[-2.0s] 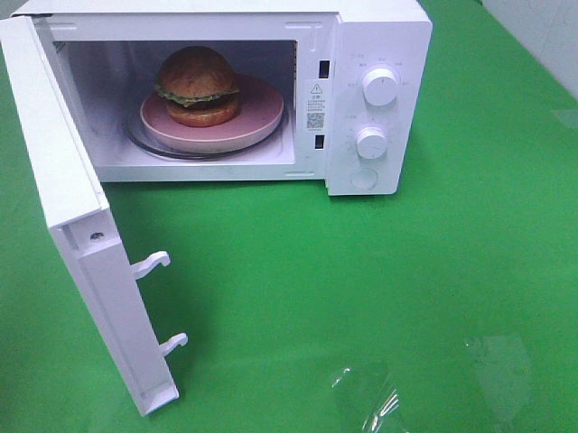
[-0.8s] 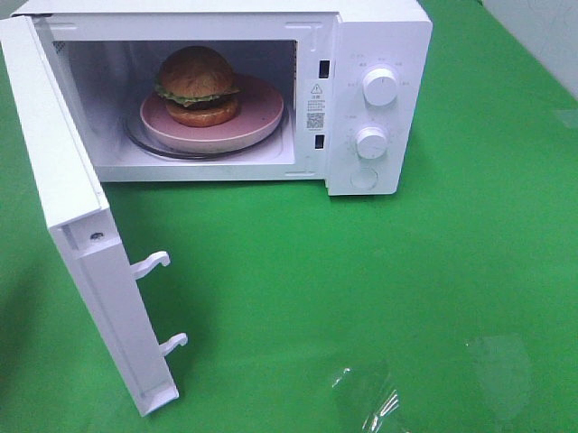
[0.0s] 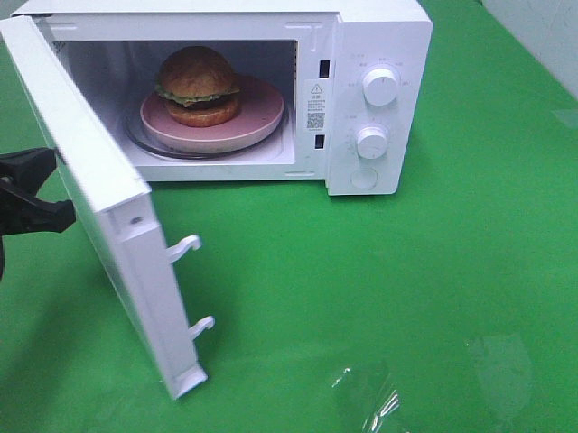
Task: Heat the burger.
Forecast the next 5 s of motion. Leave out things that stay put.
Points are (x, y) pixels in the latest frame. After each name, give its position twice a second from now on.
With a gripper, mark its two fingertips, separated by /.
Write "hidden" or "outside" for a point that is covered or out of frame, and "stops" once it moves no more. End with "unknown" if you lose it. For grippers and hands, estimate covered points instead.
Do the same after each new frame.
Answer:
white microwave door: (98, 195) (165, 152) (184, 118) (185, 113) stops
left gripper: (50, 153)/(54, 160) (131, 145)/(135, 152) (191, 118)/(196, 122) (255, 104)/(261, 107) (275, 105)/(282, 108) (283, 172)/(293, 177) outside outside outside outside outside

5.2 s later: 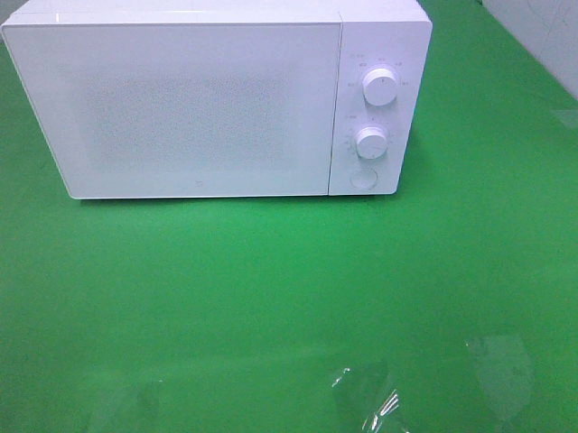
right gripper: outside outside outside outside outside outside outside (555, 90)/(562, 79) (510, 102)/(516, 95) (436, 125)/(442, 119) (388, 144)/(397, 142)

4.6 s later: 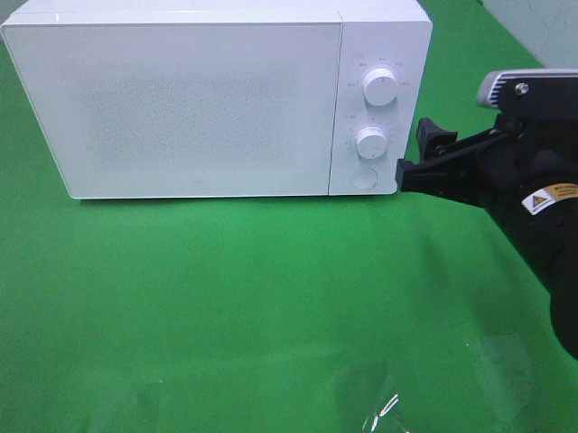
right gripper: (420, 130)/(426, 124) (380, 147)/(390, 147) (368, 141)/(396, 144) (352, 142)/(394, 143) (357, 140)/(399, 142) (343, 139)/(394, 141) (343, 142)/(394, 143) (344, 144)/(393, 144) (350, 141)/(389, 143) (355, 138)/(386, 145) (358, 134)/(384, 150)

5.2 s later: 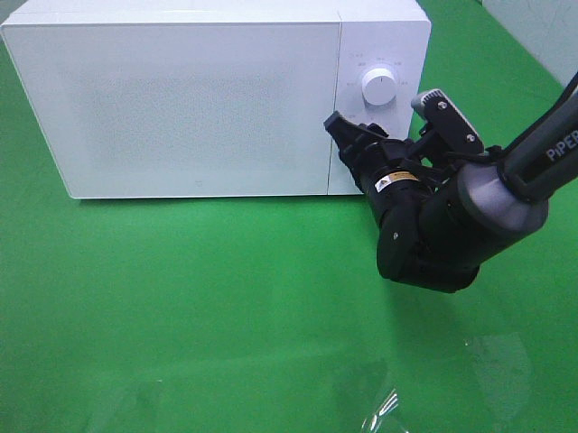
right gripper: (359, 132)/(383, 152) (369, 127)/(373, 157) (370, 126)/(368, 158) (367, 125)/(365, 159) (359, 127)/(361, 160) (344, 132)/(355, 164) (330, 138)/(349, 168) (352, 185)/(363, 147) (443, 198)/(451, 177) outside outside

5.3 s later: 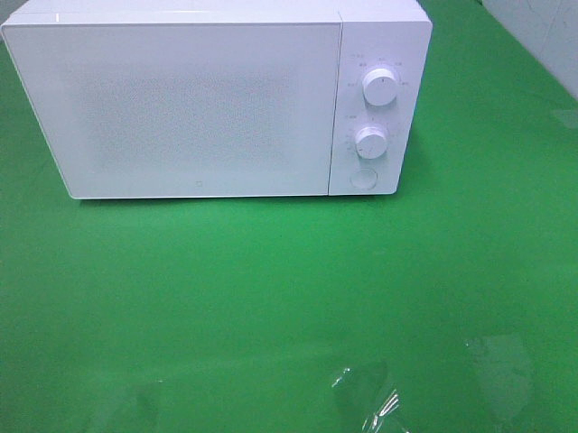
right gripper: outside outside outside outside outside outside outside (453, 131)/(458, 121) (393, 162)/(398, 156) (367, 187)/(372, 181) (380, 191)/(382, 196)

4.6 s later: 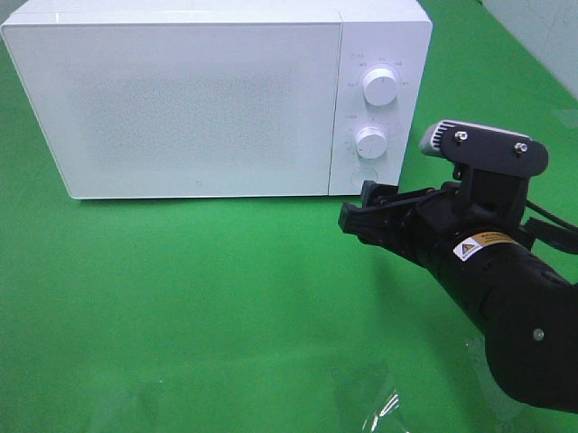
white microwave door: (185, 112) (185, 112) (185, 112) (185, 112) (185, 112) (185, 112) (185, 114) (174, 134) (131, 177) (98, 192) (85, 198)
right gripper: (363, 191)/(368, 186) (384, 191)/(386, 198) (380, 203)/(381, 210) (368, 191)/(368, 199) (367, 177)/(367, 184) (365, 173)/(365, 180) (362, 172)/(362, 180) (360, 172)/(360, 180) (361, 172)/(361, 179) (362, 170)/(362, 177) (365, 164)/(365, 171)

